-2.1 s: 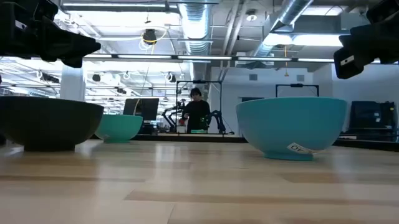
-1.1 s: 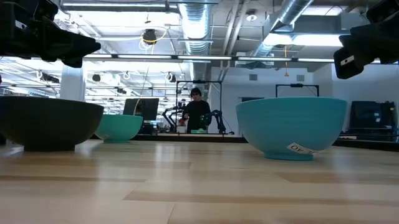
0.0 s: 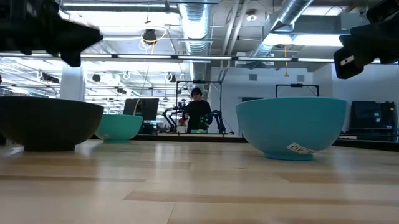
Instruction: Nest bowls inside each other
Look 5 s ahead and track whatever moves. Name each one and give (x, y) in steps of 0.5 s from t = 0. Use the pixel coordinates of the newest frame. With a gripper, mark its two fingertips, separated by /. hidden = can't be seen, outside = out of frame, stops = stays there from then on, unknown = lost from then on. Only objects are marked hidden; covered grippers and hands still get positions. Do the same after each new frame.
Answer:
robot's left gripper: (104, 36)/(100, 31) (103, 15)/(100, 7) outside outside outside outside outside outside outside outside outside
robot's right gripper: (351, 33)/(339, 41) (349, 33)/(337, 40) outside outside outside outside outside (276, 12)/(276, 15) (303, 57)/(304, 59) (304, 88)/(304, 89) (298, 113)/(297, 114)

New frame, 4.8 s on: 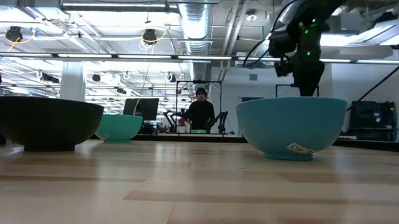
teal green bowl: hidden hidden hidden hidden hidden (291, 95) (284, 79) (275, 56) (299, 82) (288, 111) (286, 105)
robot's right gripper: (304, 108)/(304, 109) (288, 114)/(288, 114) (288, 114)/(290, 114) (289, 129)/(290, 129) (289, 127)/(289, 127) (286, 94)/(286, 94) (281, 66)/(281, 66) (278, 36)/(278, 36) (299, 69)/(299, 69) (286, 100)/(286, 101) (287, 75)/(285, 78)

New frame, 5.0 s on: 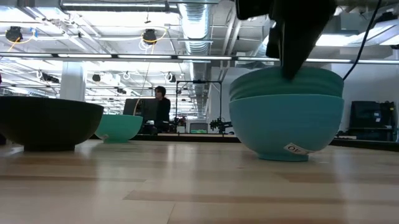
robot's right gripper: (287, 75)/(285, 78) outside outside (371, 5)/(368, 8) outside outside outside outside outside outside outside

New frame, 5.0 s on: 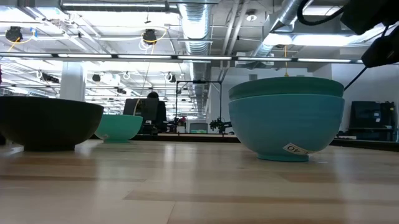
light blue bowl: (286, 126) (286, 126) (286, 126) (286, 126) (286, 126) (288, 126) (297, 125) (297, 125) (286, 123) stops
teal green bowl: (286, 111) (286, 111) (286, 111) (286, 111) (286, 111) (288, 111) (297, 108) (297, 108) (286, 104) stops
black bowl: hidden hidden hidden hidden (323, 27) (305, 62) (304, 70) (296, 82) (285, 91) stops
robot's right gripper: outside outside outside outside (311, 56)/(311, 56) (305, 83)/(305, 83) (301, 96)/(301, 98) (294, 90)/(297, 99) (262, 67)/(266, 79) (255, 50)/(257, 64) (257, 41)/(255, 57)

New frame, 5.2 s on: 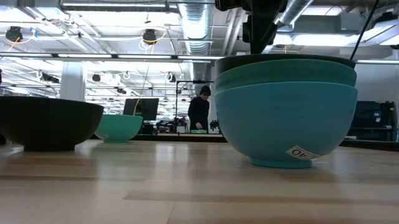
black bowl: (285, 91) (285, 89) (285, 86) (285, 83) (285, 79) stops
robot's left gripper: outside outside outside outside outside outside outside (102, 19)/(102, 17) (102, 57)/(103, 56) (121, 81)/(122, 80) (128, 94)/(129, 92)
robot's right gripper: (255, 45)/(253, 60) (255, 70)/(254, 79) (260, 72)/(259, 81) (247, 76)/(247, 84) (247, 82)/(247, 89) (205, 57)/(207, 68) (209, 3)/(211, 15) outside outside outside outside

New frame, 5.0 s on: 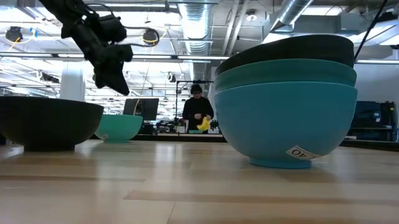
light blue bowl: (286, 123) (286, 123) (286, 123) (286, 123) (286, 123) (286, 123) (286, 123) (286, 123) (286, 123) (283, 123) (270, 123)
teal green bowl: (286, 104) (286, 104) (286, 104) (286, 104) (286, 104) (286, 104) (286, 104) (286, 104) (286, 104) (282, 104) (270, 105)
black bowl: (286, 78) (286, 78) (286, 78) (286, 78) (286, 78) (286, 78) (286, 78) (286, 78) (286, 78) (282, 79) (269, 81)
mint green bowl with label: (118, 128) (118, 128) (124, 128) (126, 124) (121, 82) (134, 56) (179, 39) (223, 22) (246, 12) (257, 30) (256, 46)
robot's left gripper: (128, 94)/(129, 92) (125, 112)/(125, 111) (132, 122)/(133, 121) (134, 112)/(134, 112) (126, 54)/(126, 54) (138, 20)/(138, 20) outside outside outside outside outside
robot's right gripper: outside outside outside/(179, 6) (185, 11)/(190, 17) (193, 15)/(198, 21) outside outside (301, 5)/(294, 20) (343, 9)/(331, 26) stops

